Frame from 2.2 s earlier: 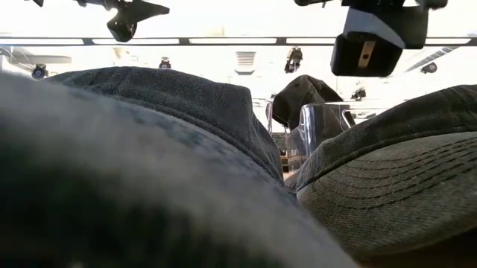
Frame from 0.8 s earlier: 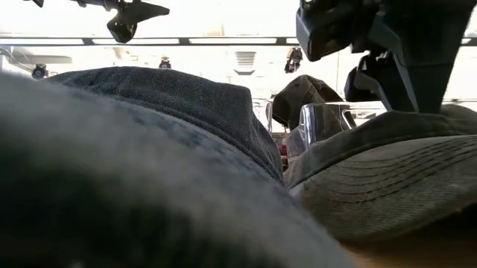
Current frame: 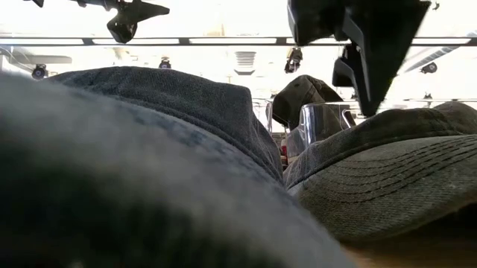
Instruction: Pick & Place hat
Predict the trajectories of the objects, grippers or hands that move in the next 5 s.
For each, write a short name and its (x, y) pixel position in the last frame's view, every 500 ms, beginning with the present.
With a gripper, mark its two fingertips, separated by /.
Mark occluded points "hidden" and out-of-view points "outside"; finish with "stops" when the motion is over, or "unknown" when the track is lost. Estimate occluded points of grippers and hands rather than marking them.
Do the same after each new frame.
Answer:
washed olive-gray baseball cap: (408, 171) (408, 171) (410, 171) (418, 173) stops
dark olive baseball cap: (313, 118) (313, 118) (344, 60) (352, 95) (358, 109) (358, 109) (358, 109) (358, 109) (345, 110) (325, 117) (317, 121)
clear plastic bin: (334, 145) (336, 145) (369, 93) (376, 127) (382, 140) (382, 140) (382, 140) (382, 140) (370, 138) (347, 140) (337, 142)
right gripper: (370, 115)/(365, 110) (414, 141)/(402, 138) (425, 141)/(414, 138) (438, 139)/(423, 135) (440, 130)/(423, 128) (464, 59)/(457, 80) (476, 67)/(476, 82) (476, 109)/(476, 114) (466, 135)/(459, 135) (440, 141)/(430, 140) (422, 140)/(414, 138)

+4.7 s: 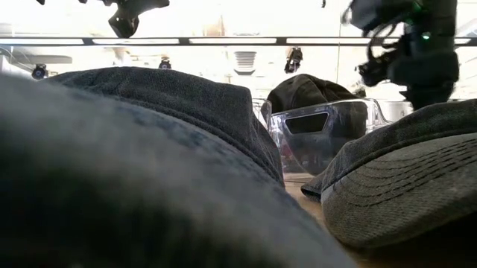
washed olive-gray baseball cap: (421, 174) (421, 174) (421, 174) (421, 174) (421, 174) (421, 174) (421, 174) (421, 175) (419, 180) (420, 179) (430, 116)
right gripper: (428, 141)/(419, 140) (418, 138)/(410, 137) (395, 126)/(391, 125) (440, 89)/(435, 88) (459, 71)/(443, 79) (468, 60)/(439, 79) (476, 48)/(434, 79) (476, 102)/(440, 124) (476, 142)/(447, 148) (475, 152)/(462, 150) (454, 76)/(444, 74)

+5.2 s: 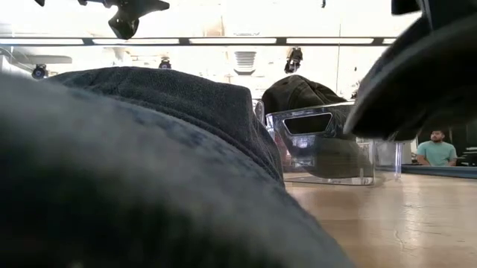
washed olive-gray baseball cap: (434, 80) (384, 2) (372, 36) (360, 71) (348, 106) (350, 113) (351, 119) stops
right gripper: (444, 36)/(435, 34) outside outside outside (342, 82)/(336, 82) (355, 65)/(349, 65) (367, 49)/(362, 49) (443, 34)/(437, 34) (474, 95)/(473, 95) (471, 147)/(464, 146) (411, 147)/(407, 146)

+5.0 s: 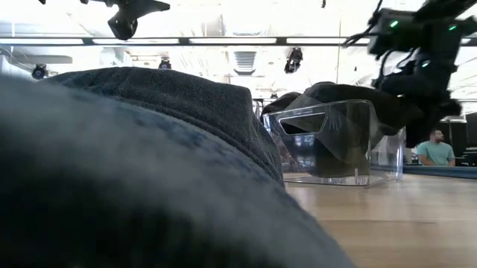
washed olive-gray baseball cap: (352, 121) (329, 121) (313, 123) (313, 123) (313, 123) (313, 123) (313, 123) (316, 123) (328, 123) stops
dark olive baseball cap: (312, 132) (300, 134) (291, 134) (291, 134) (291, 134) (291, 134) (291, 134) (294, 134) (309, 132) (313, 132) (315, 132)
clear plastic bin: (333, 143) (311, 145) (306, 146) (306, 146) (306, 146) (306, 146) (306, 146) (312, 146) (336, 146) (340, 146) (341, 146)
clear plastic bin: (209, 143) hidden hidden hidden hidden hidden hidden hidden (237, 145) stops
left gripper: (170, 7)/(135, 26) (171, 4)/(133, 25) (170, 14)/(131, 31) (165, 46)/(125, 55) (151, 64)/(121, 78) (136, 89)/(113, 97) (121, 113)/(104, 115) (133, 123)/(118, 123) (157, 115)/(141, 115) (163, 70)/(137, 74) (184, 5)/(150, 26)
right gripper: (411, 147)/(407, 146) (372, 150)/(368, 148) (351, 129)/(347, 128) (370, 74)/(367, 72) (411, 67)/(406, 65) (424, 59)/(414, 58) (436, 51)/(422, 50) (442, 46)/(425, 46) (447, 46)/(427, 46) (452, 39)/(430, 43) (428, 12)/(414, 30)

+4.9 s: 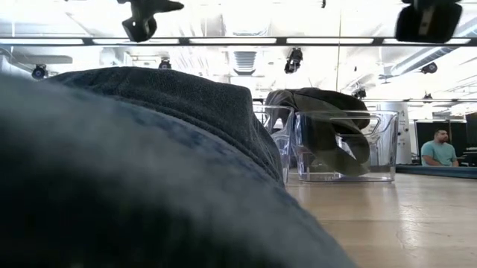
left gripper: (184, 6)/(149, 30) (183, 0)/(153, 13) (183, 0)/(149, 0) (158, 31)/(162, 53) (140, 39)/(151, 78) (89, 69)/(105, 84) (69, 113)/(91, 115) (61, 132)/(81, 132) (61, 137)/(76, 137) (62, 142)/(73, 142) (63, 147)/(71, 147)
right gripper: (443, 15)/(429, 31) (365, 0)/(356, 26) (297, 26)/(289, 54) (359, 31)/(355, 30) (400, 49)/(396, 48) (411, 53)/(406, 51) (411, 52)/(406, 50) (409, 50)/(404, 48) (406, 48)/(402, 47) (403, 47)/(399, 45) (401, 45)/(397, 44)

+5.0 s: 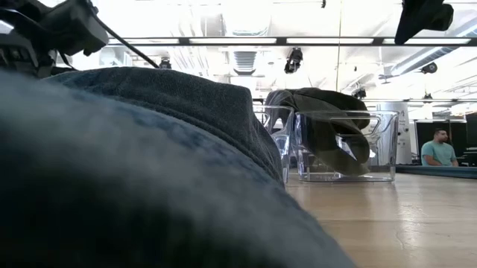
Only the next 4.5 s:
washed blue-gray baseball cap: (145, 171) (148, 170) (154, 168) (161, 171) (168, 173) stops
dark blue-gray baseball cap: hidden hidden hidden hidden (94, 54) (144, 15) (179, 33) (201, 63) (203, 92) (203, 106)
left gripper: (63, 147)/(71, 147) (66, 145)/(73, 145) (73, 123)/(81, 123) (80, 65)/(88, 65) (86, 15)/(94, 15) outside outside (187, 20)/(195, 18) (184, 54)/(195, 51) (195, 62)/(188, 69)

